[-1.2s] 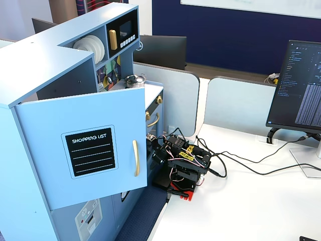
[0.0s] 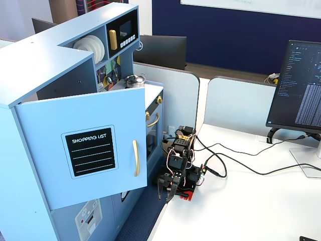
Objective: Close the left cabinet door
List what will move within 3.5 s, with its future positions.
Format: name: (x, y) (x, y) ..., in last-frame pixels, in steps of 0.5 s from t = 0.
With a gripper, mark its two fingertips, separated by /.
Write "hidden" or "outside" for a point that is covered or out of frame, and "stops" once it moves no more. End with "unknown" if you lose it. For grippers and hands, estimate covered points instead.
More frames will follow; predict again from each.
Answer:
blue cabinet door with shopping list: (87, 147) (87, 147) (87, 146) (77, 139) (68, 132) stops
black robot gripper: (160, 199)/(167, 203) (153, 211)/(160, 215) (136, 209)/(142, 215) (113, 184)/(117, 191) (99, 161)/(101, 167) (126, 163)/(126, 168) (152, 165)/(151, 169) (153, 165)/(151, 169)

